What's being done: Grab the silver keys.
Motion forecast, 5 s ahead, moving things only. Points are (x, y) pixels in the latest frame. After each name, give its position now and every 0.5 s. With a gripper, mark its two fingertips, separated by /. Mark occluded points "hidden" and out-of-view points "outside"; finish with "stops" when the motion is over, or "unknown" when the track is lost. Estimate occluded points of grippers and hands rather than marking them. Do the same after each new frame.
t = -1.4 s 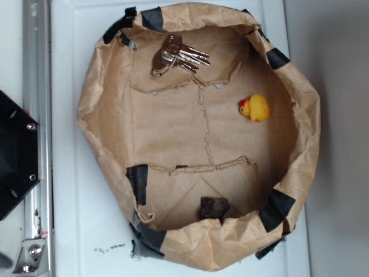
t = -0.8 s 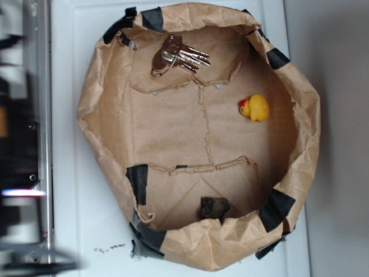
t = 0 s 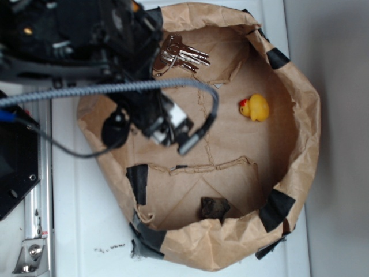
robot's right gripper: (127, 76)/(171, 127) (134, 81)/(183, 122) (141, 81)/(189, 120) (141, 81)/(189, 119) (149, 84)/(195, 120) (152, 80)/(198, 113) (154, 65)/(196, 97) (148, 68)/(187, 103) (154, 68)/(189, 102) (160, 73)/(179, 91) (164, 77)/(174, 87)

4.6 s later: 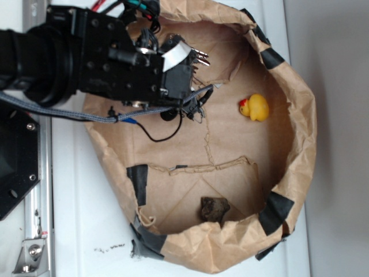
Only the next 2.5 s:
robot's right gripper: (162, 74)/(178, 90) (164, 78)/(174, 88) (153, 75)/(163, 85) (178, 89)/(193, 99) (176, 103)/(189, 115) (182, 109)/(195, 122)

